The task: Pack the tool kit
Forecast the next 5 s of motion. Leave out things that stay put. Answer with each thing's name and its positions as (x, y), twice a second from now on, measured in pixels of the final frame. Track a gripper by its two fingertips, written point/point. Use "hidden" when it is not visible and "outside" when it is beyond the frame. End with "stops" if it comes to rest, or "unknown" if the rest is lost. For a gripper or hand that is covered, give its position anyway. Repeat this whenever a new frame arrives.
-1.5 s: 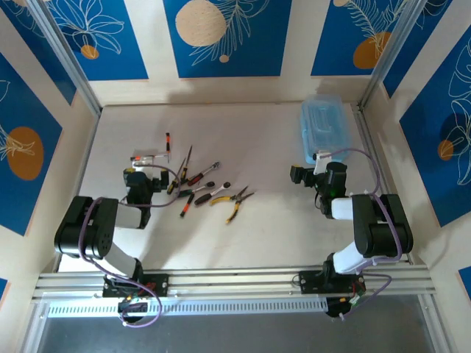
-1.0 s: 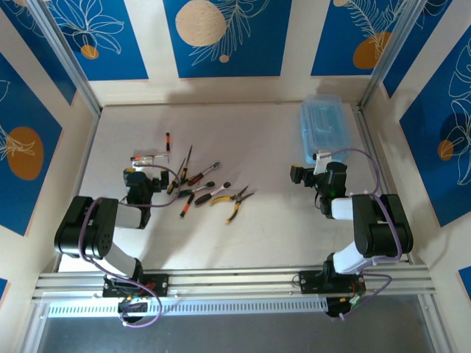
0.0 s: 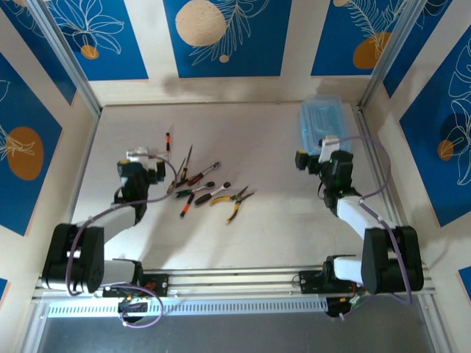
blue toolbox with clear lid: (325, 129) (324, 130) (324, 131) (303, 141) (283, 157) (260, 166) (267, 171) (270, 165) stops
robot's left gripper: (130, 162)/(157, 161) (135, 139)/(162, 139) (141, 160)/(166, 161) (144, 161)/(170, 161) (156, 161)/(181, 163) (172, 156)/(196, 159) (187, 155)/(211, 160) (195, 155)/(218, 161) (196, 156)/(219, 161) (212, 163)/(233, 169) (222, 171)/(242, 178)
robot's right gripper: (303, 152)/(328, 151) (331, 98)/(355, 103) (323, 124)/(343, 128) (305, 134)/(322, 136) (284, 152)/(301, 155) (270, 161)/(280, 167) (281, 166)/(289, 174) (291, 173)/(301, 185) (294, 175)/(306, 187) (296, 171)/(308, 183) (290, 160)/(303, 171)

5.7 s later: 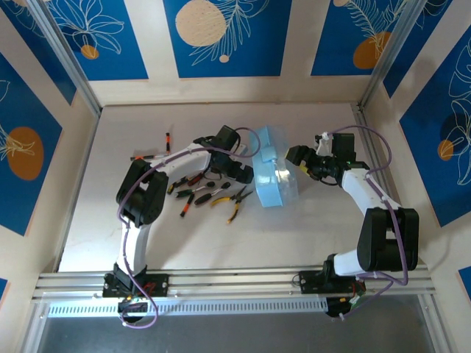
robot's left gripper: (228, 173)/(249, 180) (220, 169)/(241, 176) (213, 157)/(235, 160) (229, 153)/(248, 154) (234, 157)/(253, 158) (242, 156)/(261, 155) (255, 157)/(273, 153) (261, 155)/(277, 149) (262, 153)/(277, 146) (262, 155)/(278, 145) (274, 150)/(285, 136)
robot's right gripper: (287, 157)/(300, 167) (286, 158)/(299, 167) (287, 158)/(300, 167) (287, 154)/(301, 162) (286, 150)/(301, 157) (279, 155)/(293, 161) (278, 153)/(289, 159) (277, 153)/(286, 157) (278, 152)/(285, 156) (277, 153)/(285, 156) (281, 150)/(290, 154)

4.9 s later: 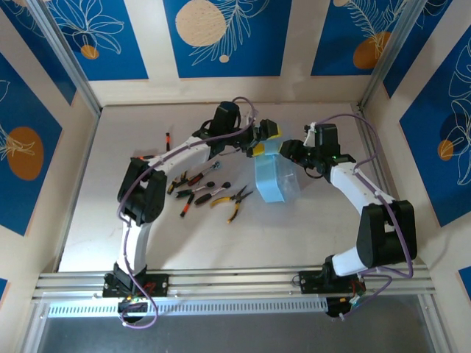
blue toolbox with clear lid: (277, 162) (285, 162) (293, 162) (288, 162) (280, 162) (272, 162) (273, 162) (277, 162) (279, 161) stops
robot's left gripper: (270, 151)/(283, 138) (274, 151)/(283, 139) (272, 161)/(281, 151) (246, 162)/(260, 155) (234, 155)/(251, 152) (234, 155)/(251, 152) (233, 152)/(251, 150) (230, 150)/(248, 149) (241, 147)/(257, 145) (258, 145)/(272, 141) (268, 140)/(282, 136)
robot's right gripper: (281, 150)/(289, 154) (284, 149)/(293, 153) (283, 148)/(293, 151) (291, 138)/(309, 142) (274, 153)/(298, 153) (269, 152)/(293, 151) (272, 154)/(290, 154) (281, 152)/(298, 155) (285, 151)/(300, 155) (284, 150)/(296, 155) (286, 148)/(301, 155)

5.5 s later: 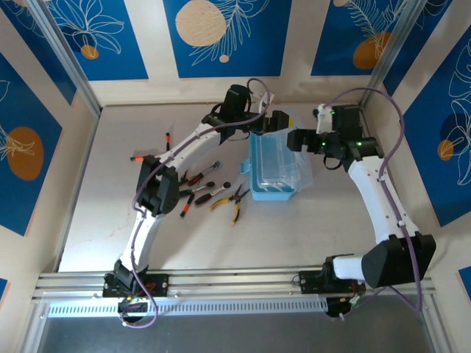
blue toolbox with clear lid: (280, 158) (280, 158) (280, 158) (281, 158) (284, 158) (289, 159) (296, 160) (300, 163) stops
robot's left gripper: (280, 129)/(293, 126) (280, 131)/(293, 127) (278, 129)/(292, 126) (224, 135)/(244, 135) (233, 163)/(253, 165) (234, 163)/(254, 165) (234, 161)/(254, 164) (229, 159)/(249, 163) (209, 175)/(230, 187) (214, 198)/(227, 210) (223, 200)/(226, 203)
robot's right gripper: (292, 140)/(317, 140) (275, 163)/(302, 154) (281, 167)/(305, 160) (292, 166)/(314, 162) (295, 164)/(317, 162) (319, 161)/(340, 166) (323, 160)/(349, 169) (323, 155)/(351, 163) (300, 159)/(327, 161) stops

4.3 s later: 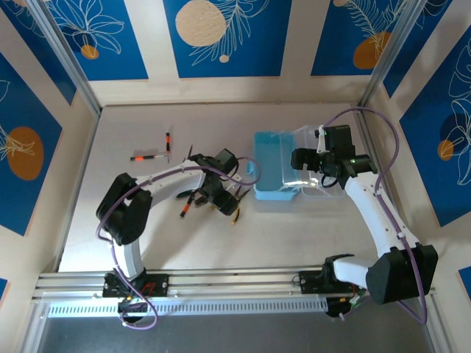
yellow-handled pliers: (233, 202) (233, 202) (230, 193) (231, 170) (257, 149) (260, 147) (273, 150) (271, 157) (265, 159) (267, 165) (268, 166)
robot's left gripper: (214, 198)/(228, 210) (220, 198)/(227, 205) (223, 201)/(223, 201) (228, 167)/(228, 168) (254, 154)/(254, 155) (256, 154)/(257, 154) (220, 148)/(238, 152) (185, 157)/(210, 163) (182, 162)/(206, 168) (180, 165)/(204, 172) (211, 179)/(223, 188)
robot's right gripper: (298, 159)/(325, 161) (297, 161)/(324, 162) (297, 161)/(324, 162) (280, 159)/(302, 157) (262, 153)/(271, 152) (264, 151)/(264, 151) (281, 154)/(281, 154) (276, 162)/(276, 162) (267, 161)/(268, 161) (259, 152)/(272, 151) (257, 151)/(282, 148)

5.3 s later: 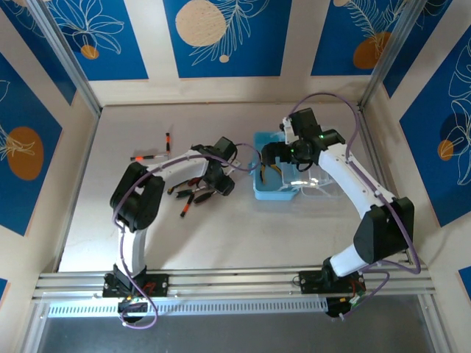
ratchet wrench with black and red handle: (212, 194) (211, 194) (212, 191) (215, 175) (232, 160) (238, 155) (257, 153) (290, 151) (294, 154) (297, 157) (299, 160)
robot's left gripper: (217, 184)/(227, 191) (224, 185)/(228, 189) (223, 185)/(227, 188) (224, 156)/(228, 157) (236, 142)/(239, 141) (239, 139)/(242, 137) (225, 140)/(242, 135) (187, 149)/(212, 152) (184, 160)/(209, 165) stops
robot's right gripper: (268, 158)/(293, 156) (272, 159)/(297, 158) (275, 158)/(301, 158) (269, 159)/(293, 159) (239, 160)/(255, 157) (230, 161)/(235, 161) (246, 157)/(248, 157) (287, 163)/(289, 163) (295, 156)/(297, 156) (297, 161)/(301, 160) (290, 160)/(303, 157)

